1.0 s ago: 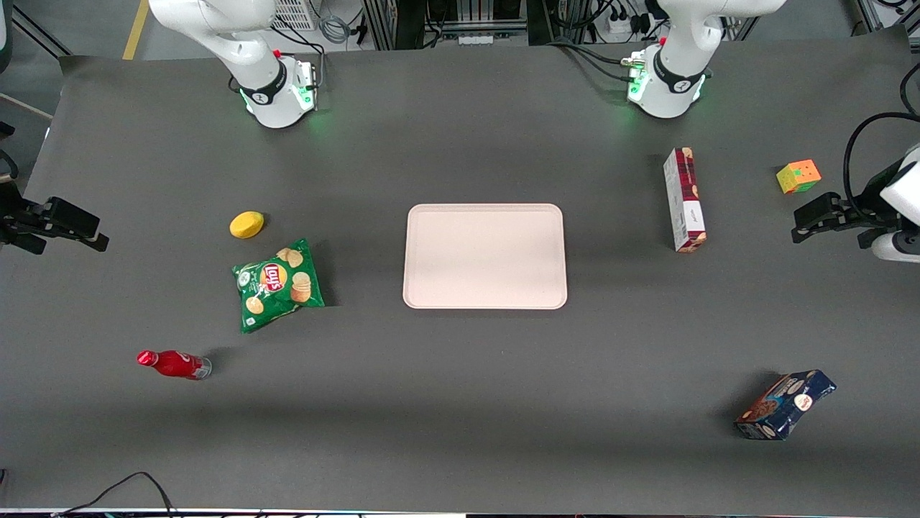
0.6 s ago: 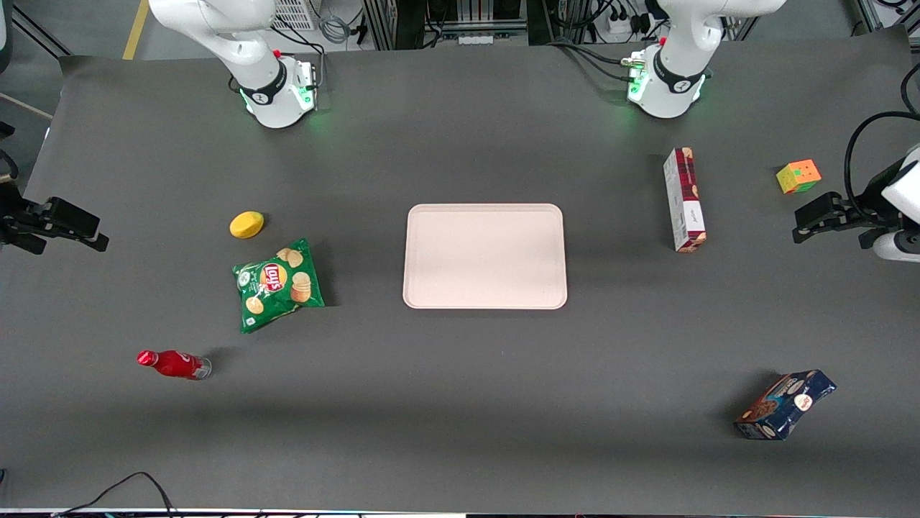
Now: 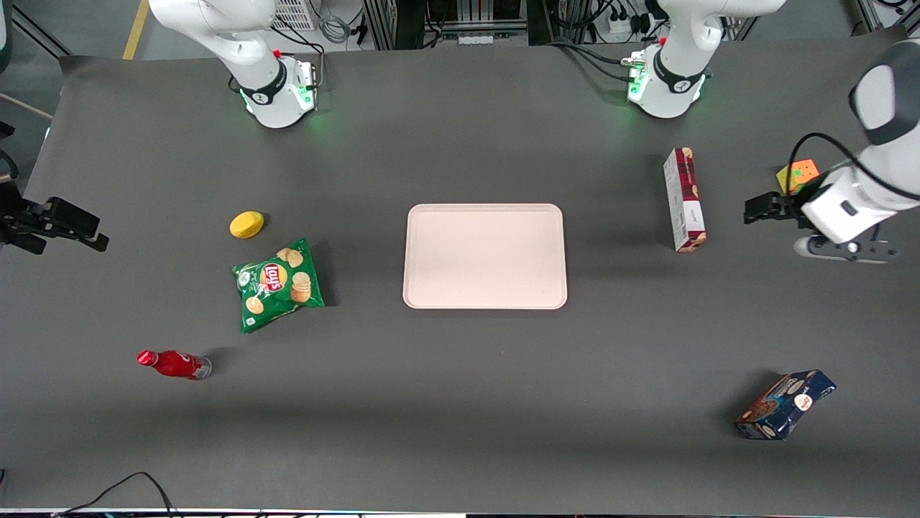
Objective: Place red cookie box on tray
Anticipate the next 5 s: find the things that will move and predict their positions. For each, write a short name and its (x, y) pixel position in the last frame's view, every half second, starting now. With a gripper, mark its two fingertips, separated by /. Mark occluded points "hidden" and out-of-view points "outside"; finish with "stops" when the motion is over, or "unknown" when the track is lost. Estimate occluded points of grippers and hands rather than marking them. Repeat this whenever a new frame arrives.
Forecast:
red cookie box: (684, 199) (684, 199) (684, 199) (684, 199) (684, 199) (684, 199) (683, 199) (690, 205) (623, 221) (556, 237) (543, 251)
gripper: (748, 219)/(798, 223) (709, 200)/(751, 203) (685, 195)/(723, 196) (676, 196)/(712, 197) (665, 200)/(701, 200) (668, 201)/(697, 201) (676, 202)/(686, 202) (698, 208)/(708, 209) (651, 217)/(663, 217) (543, 230)/(554, 230) (528, 256)/(537, 256)

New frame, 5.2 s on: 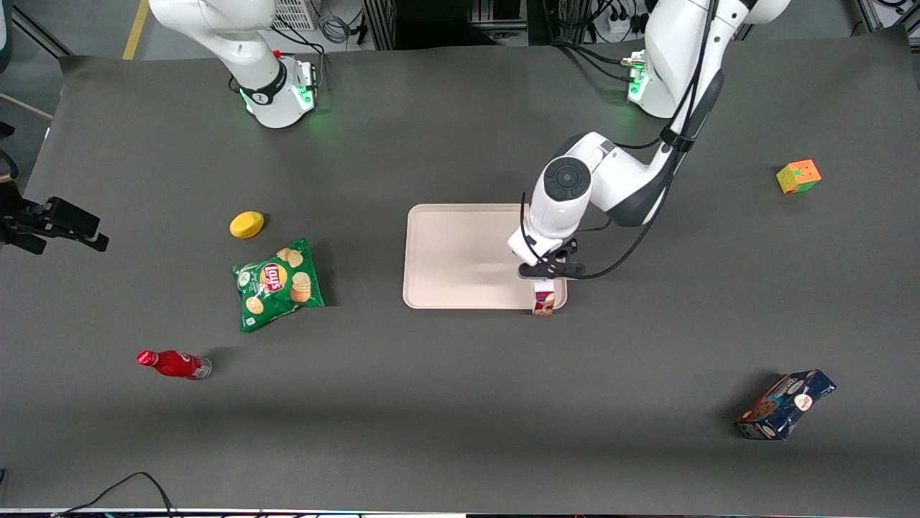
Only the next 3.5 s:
gripper: (535, 261)/(545, 261) (538, 262)/(548, 262) (535, 263)/(553, 262) (534, 274)/(573, 270) (620, 295)/(664, 289) (757, 276)/(808, 271) (805, 206)/(865, 200) (804, 177)/(868, 176)

